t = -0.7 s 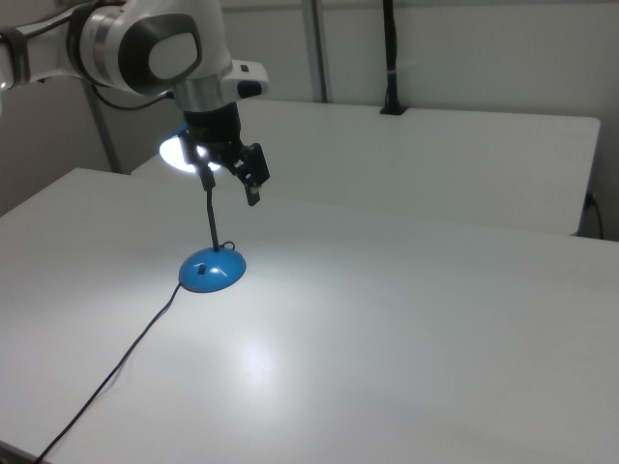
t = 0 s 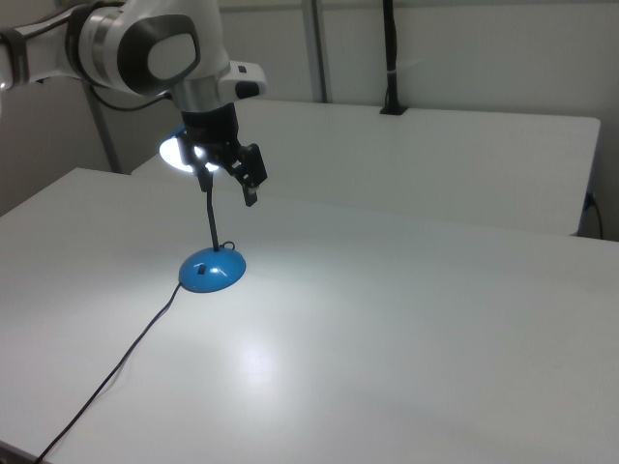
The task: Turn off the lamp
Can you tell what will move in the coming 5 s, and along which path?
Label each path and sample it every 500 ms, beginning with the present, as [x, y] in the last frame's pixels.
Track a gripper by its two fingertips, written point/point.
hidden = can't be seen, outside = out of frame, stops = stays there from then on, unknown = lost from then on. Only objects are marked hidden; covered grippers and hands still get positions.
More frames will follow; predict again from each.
gripper: [251, 202]/[211, 190] [243, 216]/[194, 211] [212, 246]/[192, 244] [201, 265]/[201, 265] [205, 269]/[204, 269] [200, 268]/[200, 268] [201, 272]/[201, 272] [201, 272]/[200, 272] [195, 284]/[195, 284] [176, 299]/[175, 299] [188, 253]/[157, 249]

